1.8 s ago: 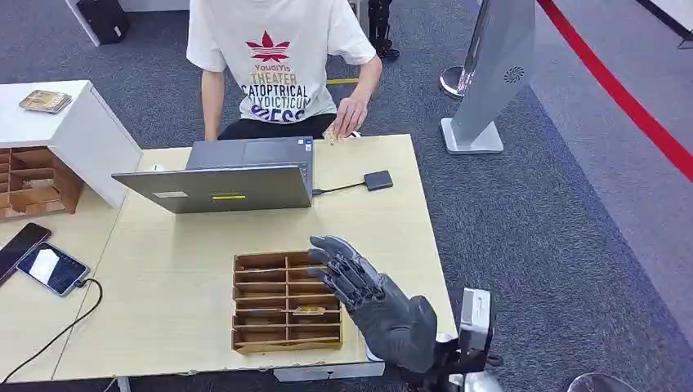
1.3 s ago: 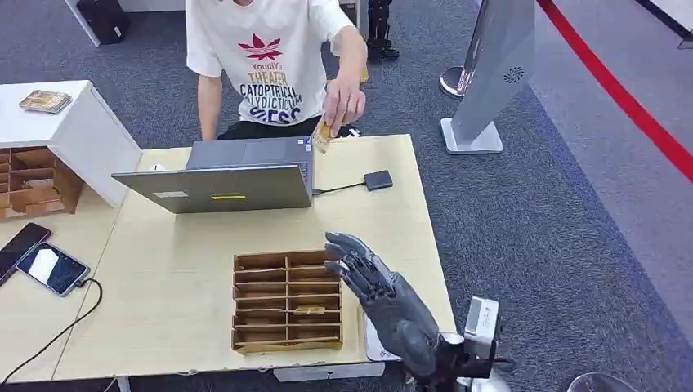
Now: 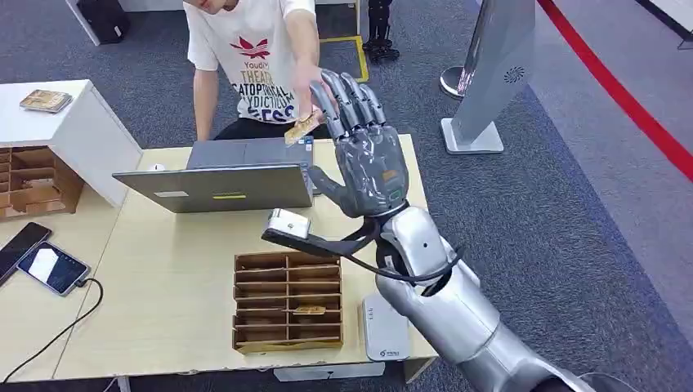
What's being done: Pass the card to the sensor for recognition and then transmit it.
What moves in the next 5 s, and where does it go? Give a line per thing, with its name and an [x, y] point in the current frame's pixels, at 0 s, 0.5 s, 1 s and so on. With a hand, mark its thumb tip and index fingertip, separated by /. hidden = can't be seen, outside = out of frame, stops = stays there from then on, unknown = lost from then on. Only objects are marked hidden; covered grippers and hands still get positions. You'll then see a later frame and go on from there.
gold patterned card: [303, 128] hidden hidden hidden hidden hidden [398, 204] [425, 284] [404, 313] [398, 317] [398, 318]
robot hand: [311, 170]/[313, 83] [320, 155]/[310, 102] [324, 142]/[317, 130] [330, 144]/[330, 131] [344, 149]/[347, 135] [384, 162]/[384, 152] [422, 191]/[419, 184] [445, 274]/[443, 263] [421, 302]/[418, 291] [411, 307]/[410, 296] [407, 309]/[409, 297]
human hand on the left: [210, 151]/[204, 160] [210, 151]/[204, 160] [211, 151]/[205, 160] [211, 150]/[205, 160] [215, 147]/[210, 157] [232, 133]/[230, 146] [244, 125]/[243, 139] [235, 135]/[230, 146] [218, 144]/[214, 155] [215, 148]/[210, 158] [215, 149]/[209, 159]
human hand on the right: [302, 117]/[315, 118] [318, 123]/[332, 125] [328, 119]/[343, 123] [325, 123]/[335, 130] [324, 126]/[328, 135] [329, 120]/[328, 135] [335, 118]/[330, 135] [339, 125]/[340, 138] [342, 130]/[347, 140] [341, 133]/[351, 142] [340, 135]/[353, 144]

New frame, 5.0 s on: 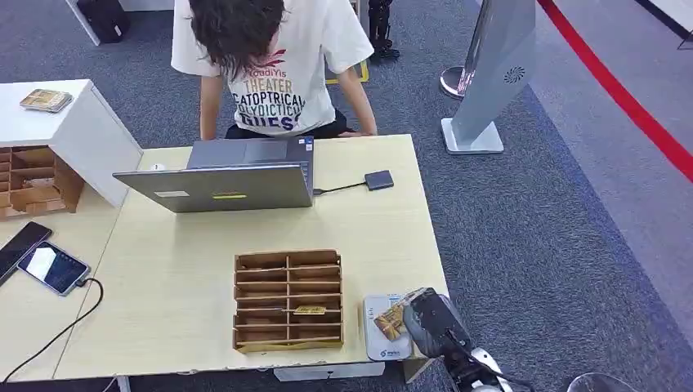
human hand on the left: [215, 149]/[209, 159] [214, 149]/[208, 159] [213, 151]/[207, 160] [213, 151]/[207, 160] [213, 151]/[207, 160] [214, 150]/[207, 160] [214, 150]/[208, 159] [215, 148]/[209, 158] [217, 146]/[211, 157] [220, 143]/[214, 155] [231, 139]/[220, 151]

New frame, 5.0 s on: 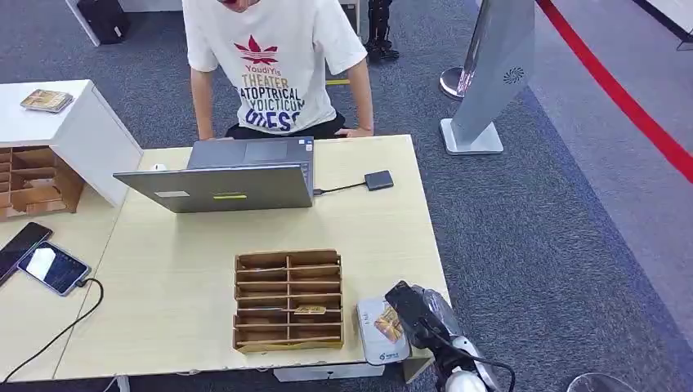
gold patterned card: [396, 321] [396, 320] [396, 319] [396, 319] [396, 318] [396, 318] [396, 317] [405, 306] [433, 258] [432, 230] [368, 155]
robot hand: [407, 309]/[410, 296] [407, 308]/[410, 295] [407, 308]/[410, 295] [407, 307]/[410, 294] [407, 306]/[410, 293] [407, 306]/[410, 293] [407, 305]/[410, 292] [417, 298]/[419, 284] [449, 256]/[447, 245] [450, 228]/[447, 217] [378, 149]/[375, 135]
human hand on the left: [231, 139]/[220, 151] [232, 138]/[223, 149] [234, 136]/[225, 148] [234, 136]/[226, 148] [235, 136]/[226, 148] [235, 136]/[226, 148] [235, 136]/[226, 148] [235, 136]/[226, 148] [224, 5]/[214, 0] [219, 3]/[211, 0] [222, 56]/[219, 79]
human hand on the right: [336, 132]/[345, 141] [337, 132]/[346, 141] [339, 131]/[346, 141] [339, 131]/[346, 141] [340, 131]/[346, 141] [340, 131]/[346, 141] [340, 131]/[346, 141] [340, 131]/[346, 141] [340, 131]/[346, 141] [338, 131]/[346, 140] [314, 122]/[322, 133]

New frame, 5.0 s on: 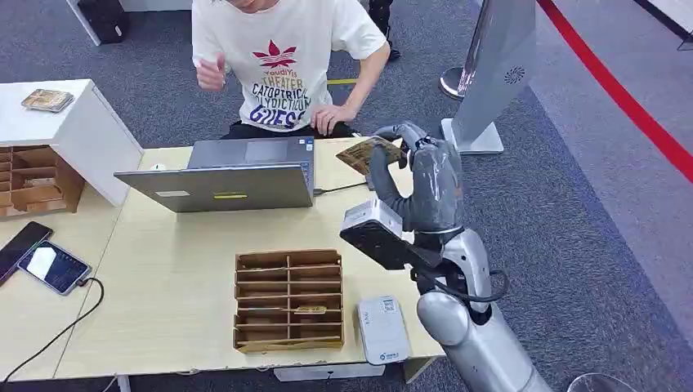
gold patterned card: [368, 155] [346, 135] [330, 110] [338, 122] [351, 144] [355, 157] stops
robot hand: [378, 149]/[375, 135] [350, 130]/[345, 115] [331, 108]/[324, 90] [305, 148]/[317, 101] [278, 202]/[314, 120] [293, 265]/[338, 168] [329, 299]/[348, 241] [331, 306]/[328, 281] [314, 322]/[312, 292] [302, 326]/[301, 314] [294, 327]/[288, 301]
human hand on the left: [222, 56]/[219, 79] [247, 137]/[240, 148] [248, 137]/[240, 148] [249, 137]/[241, 148] [251, 137]/[242, 148] [261, 127]/[255, 138] [268, 123]/[262, 138] [258, 131]/[250, 147] [241, 137]/[234, 149] stops
human hand on the right: [314, 122]/[322, 133] [307, 110]/[314, 113] [307, 122]/[321, 114] [321, 129]/[337, 126] [338, 134]/[355, 140] [341, 138]/[353, 146] [337, 139]/[345, 146] [327, 129]/[332, 138] [310, 113]/[312, 123] [287, 8]/[287, 8] [290, 12]/[285, 12]

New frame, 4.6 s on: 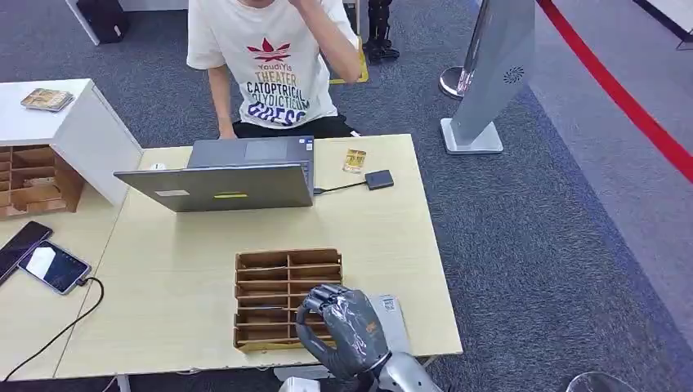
gold patterned card: [309, 312] [309, 312] [309, 312] [309, 311] [313, 308] [315, 305] hidden hidden hidden hidden [375, 203]
wooden slotted card organizer: [288, 301] [288, 301] [288, 301] [288, 301] [290, 300] [294, 299] [306, 295] [312, 292] [311, 291] [309, 290] [305, 289]
robot hand: [301, 325]/[300, 316] [292, 327]/[285, 297] [294, 325]/[287, 296] [297, 321]/[291, 295] [307, 315]/[303, 291] [318, 308]/[314, 287] [326, 300]/[323, 284] [338, 284]/[337, 272] [358, 257]/[356, 245] [378, 230]/[375, 219] [397, 201]/[394, 190]
human hand on the left: [237, 139]/[231, 149] [237, 139]/[231, 149] [234, 138]/[224, 150] [229, 138]/[218, 151] [222, 142]/[214, 154] [216, 145]/[210, 156] [216, 145]/[211, 156] [219, 144]/[213, 155] [224, 142]/[216, 153] [230, 139]/[220, 151] [234, 137]/[224, 149]
human hand on the right: [290, 1]/[292, 0] [290, 15]/[284, 15] [316, 80]/[313, 84] [337, 131]/[338, 140] [340, 133]/[343, 141] [342, 134]/[348, 142] [342, 134]/[348, 142] [340, 148]/[348, 158] [336, 184]/[350, 199] [332, 219]/[352, 241] [330, 236]/[353, 260]

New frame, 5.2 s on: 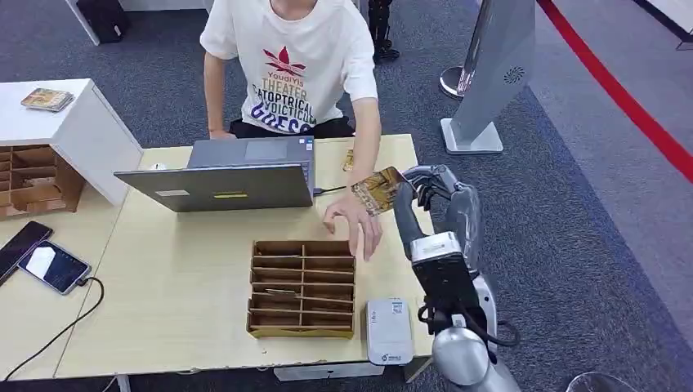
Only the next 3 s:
gold patterned card: [380, 191] [363, 160] [326, 106] [306, 102] [300, 114] [269, 91] [245, 71]
white card reader: [389, 331] [389, 331] [396, 309] stops
robot hand: [405, 188]/[401, 177] [387, 157]/[381, 144] [336, 99]/[334, 86] [312, 98]/[312, 86] [303, 117]/[304, 105] [317, 153]/[282, 123] [329, 182]/[264, 136]
human hand on the left: [235, 136]/[226, 148] [234, 136]/[226, 148] [234, 136]/[226, 148] [233, 136]/[225, 148] [218, 132]/[208, 143] [141, 110]/[122, 117] [80, 92]/[53, 95]
human hand on the right: [330, 231]/[353, 256] [363, 300]/[389, 325] [369, 286]/[406, 302] [326, 113]/[341, 112] [300, 128]/[316, 124] [267, 94]/[278, 100] [241, 66]/[248, 80]

